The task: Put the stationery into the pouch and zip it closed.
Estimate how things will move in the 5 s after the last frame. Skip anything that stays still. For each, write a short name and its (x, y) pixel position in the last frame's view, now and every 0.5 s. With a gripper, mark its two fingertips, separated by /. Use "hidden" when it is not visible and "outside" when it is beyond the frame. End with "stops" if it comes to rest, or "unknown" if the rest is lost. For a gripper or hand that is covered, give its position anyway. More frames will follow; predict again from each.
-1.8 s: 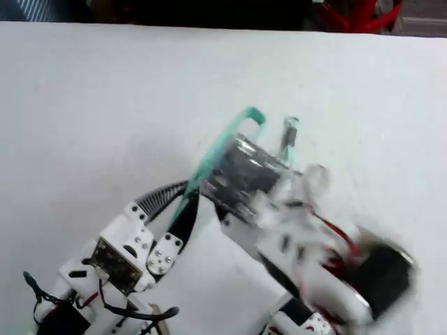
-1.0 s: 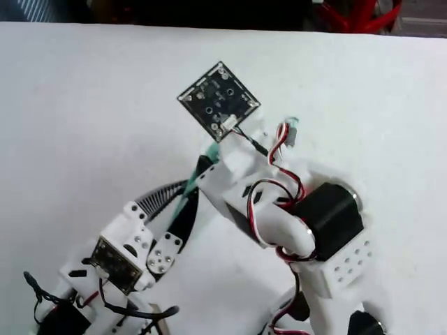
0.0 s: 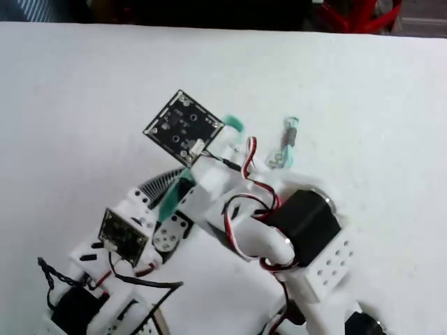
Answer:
right gripper: (180, 179)/(186, 175) (192, 150)/(198, 147) (185, 152)/(191, 149) (177, 154)/(183, 151) (170, 156)/(176, 154) (175, 163)/(182, 161) (179, 168)/(185, 165) (180, 176)/(184, 172) (179, 186)/(182, 179) (180, 188)/(183, 182) (182, 191)/(184, 185)

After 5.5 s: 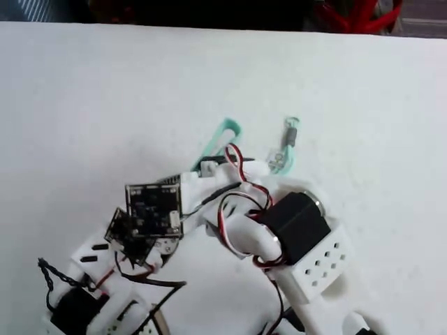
translucent pouch with teal zipper: (197, 175) (196, 175) (196, 174) (198, 175) (199, 174) (194, 172) (201, 168) (214, 156) (205, 136) (220, 143) (226, 172)
left gripper: (189, 173)/(195, 177) (189, 173)/(195, 177) (189, 173)/(195, 177) (192, 174)/(198, 178) (192, 174)/(197, 178) (184, 172)/(190, 175) (189, 167)/(196, 171) (205, 159)/(212, 163) (198, 139)/(204, 142) (217, 144)/(223, 148) (218, 177)/(223, 181)
right gripper: (183, 194)/(185, 188) (184, 183)/(187, 177) (187, 180)/(190, 174) (192, 187)/(193, 181) (206, 192)/(208, 185) (221, 170)/(224, 165) (232, 136)/(238, 133) (259, 128)/(264, 126) (281, 122)/(287, 121) (280, 118)/(286, 117) (271, 128)/(277, 126)

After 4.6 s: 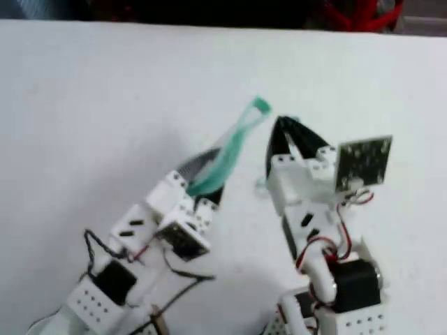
translucent pouch with teal zipper: (226, 146) (226, 178) (206, 172) (204, 177) (204, 179) (206, 179) (207, 180) (204, 185) (203, 185) stops
left gripper: (223, 147)/(228, 151) (217, 184)/(221, 188) (201, 177)/(208, 182) (202, 181)/(208, 185) (201, 183)/(207, 187) (198, 185)/(205, 188) (197, 187)/(203, 190) (198, 189)/(203, 192) stops
right gripper: (279, 117)/(285, 116) (269, 131)/(275, 129) (250, 171)/(256, 168) (221, 163)/(227, 160) (212, 163)/(217, 159) (216, 168)/(221, 164) (217, 175)/(222, 171) (210, 191)/(212, 186) (205, 197)/(206, 191) (197, 201)/(198, 195) (192, 206)/(193, 199)

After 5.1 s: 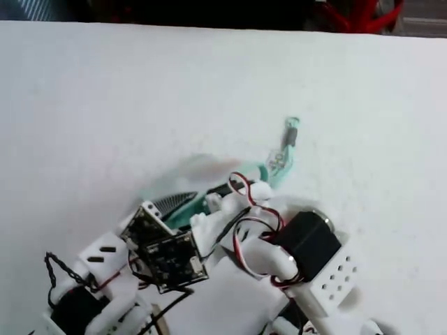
translucent pouch with teal zipper: (200, 188) (200, 186) (199, 184) (199, 182) (198, 180) (198, 180) (196, 179) (192, 176) (185, 172) (182, 169) (179, 166)
left gripper: (198, 192)/(203, 196) (197, 190)/(202, 194) (196, 189)/(202, 193) (195, 187)/(201, 191) (193, 186)/(200, 189) (193, 186)/(200, 190) (193, 186)/(199, 190) (186, 183)/(192, 186) (176, 179)/(182, 183) (172, 179)/(178, 182) (169, 178)/(176, 182)
right gripper: (191, 207)/(192, 200) (189, 206)/(191, 200) (193, 200)/(196, 194) (207, 184)/(211, 180) (221, 169)/(226, 165) (205, 177)/(210, 174) (192, 186)/(197, 181) (186, 185)/(190, 181) (177, 184)/(182, 180) (173, 185)/(177, 181) (170, 186)/(175, 182)

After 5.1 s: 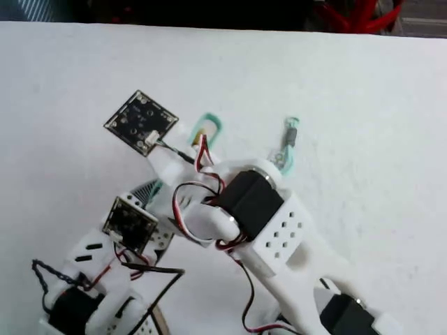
translucent pouch with teal zipper: (179, 165) (178, 164) (175, 161) (178, 162) (183, 167) (193, 170) (193, 173) (189, 171) (185, 170) (181, 166) (179, 164)
left gripper: (170, 178)/(176, 181) (170, 177)/(177, 180) (168, 174)/(175, 178) (170, 174)/(178, 178) (176, 175)/(183, 179) (186, 175)/(192, 179) (186, 177)/(192, 181) (183, 176)/(189, 180) (180, 175)/(186, 179) (176, 175)/(181, 179) (173, 175)/(179, 178)
right gripper: (170, 186)/(175, 181) (167, 188)/(172, 184) (172, 185)/(177, 181) (180, 149)/(192, 140) (188, 171)/(195, 163) (194, 181)/(196, 170) (196, 184)/(196, 174) (190, 187)/(191, 178) (184, 191)/(185, 181) (172, 193)/(173, 187) (166, 191)/(168, 185)

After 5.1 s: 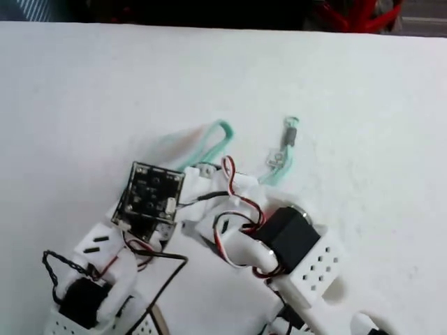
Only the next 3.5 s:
translucent pouch with teal zipper: (178, 163) (175, 161) (174, 157) (176, 153) (180, 150) (182, 147) (176, 143) (173, 143)
left gripper: (173, 174)/(179, 178) (171, 174)/(177, 177) (170, 172)/(176, 176) (170, 171)/(176, 175) (171, 169)/(178, 172) (173, 166)/(179, 169) (169, 163)/(176, 167) (165, 166)/(173, 169)
right gripper: (166, 190)/(168, 184) (161, 186)/(163, 181) (158, 176)/(160, 172) (166, 161)/(168, 157) (177, 148)/(179, 144) (192, 132)/(195, 127) (195, 114)/(198, 111) (227, 97)/(231, 94)

